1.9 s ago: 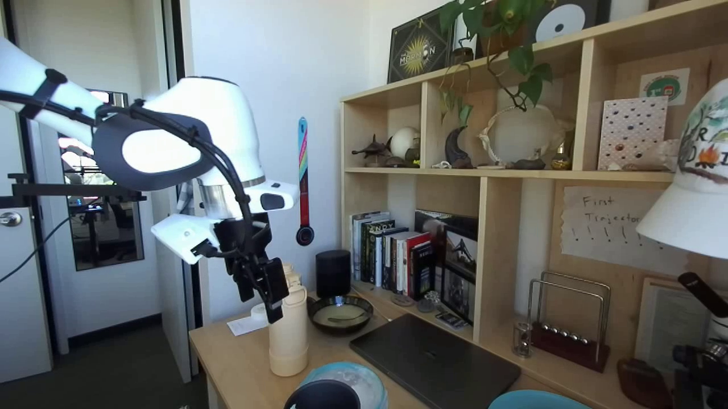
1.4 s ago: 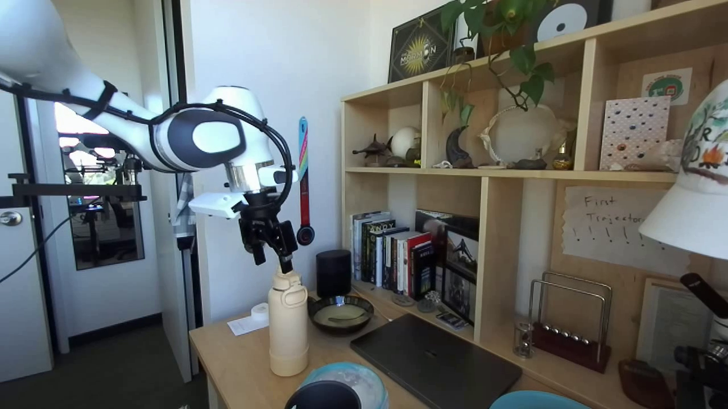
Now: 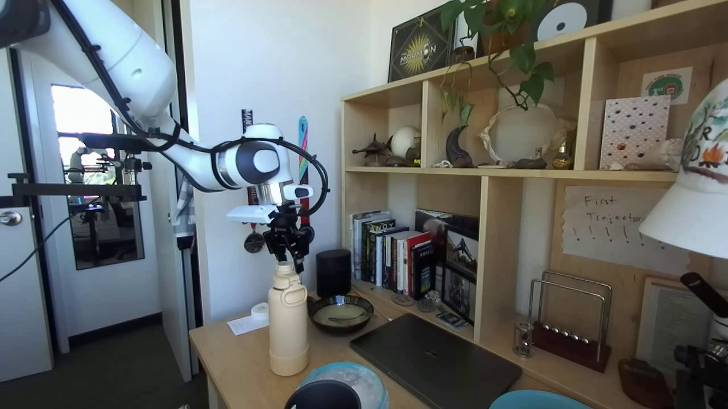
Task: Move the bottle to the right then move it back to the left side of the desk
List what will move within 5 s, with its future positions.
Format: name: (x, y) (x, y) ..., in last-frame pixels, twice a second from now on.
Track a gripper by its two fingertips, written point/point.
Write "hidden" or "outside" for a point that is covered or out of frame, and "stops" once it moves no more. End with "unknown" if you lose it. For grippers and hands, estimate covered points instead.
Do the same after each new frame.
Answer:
beige water bottle: (289, 325) (289, 325) (289, 325) (289, 325) (289, 325) (289, 325) (297, 326) (321, 319) (348, 308) (382, 311) (417, 317)
gripper: (301, 271)/(286, 268) (298, 269)/(289, 268) (304, 263)/(282, 261) (301, 264)/(277, 262) (295, 270)/(281, 268) (293, 270)/(281, 268) (300, 271)/(289, 269) (326, 266)/(315, 263) (351, 251)/(340, 248) (387, 241)/(377, 237) (420, 245)/(411, 242)

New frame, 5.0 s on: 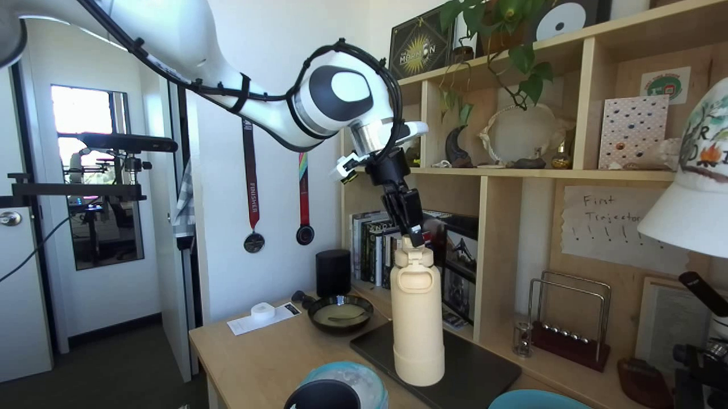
beige water bottle: (417, 317) (430, 349) (425, 341) (373, 316) (321, 291) (292, 288) (279, 293) stops
gripper: (420, 245)/(411, 242) (434, 276)/(427, 270) (427, 262)/(419, 259) (382, 231)/(374, 230) (328, 231)/(318, 230) (296, 238)/(285, 236) (285, 246)/(273, 245) stops

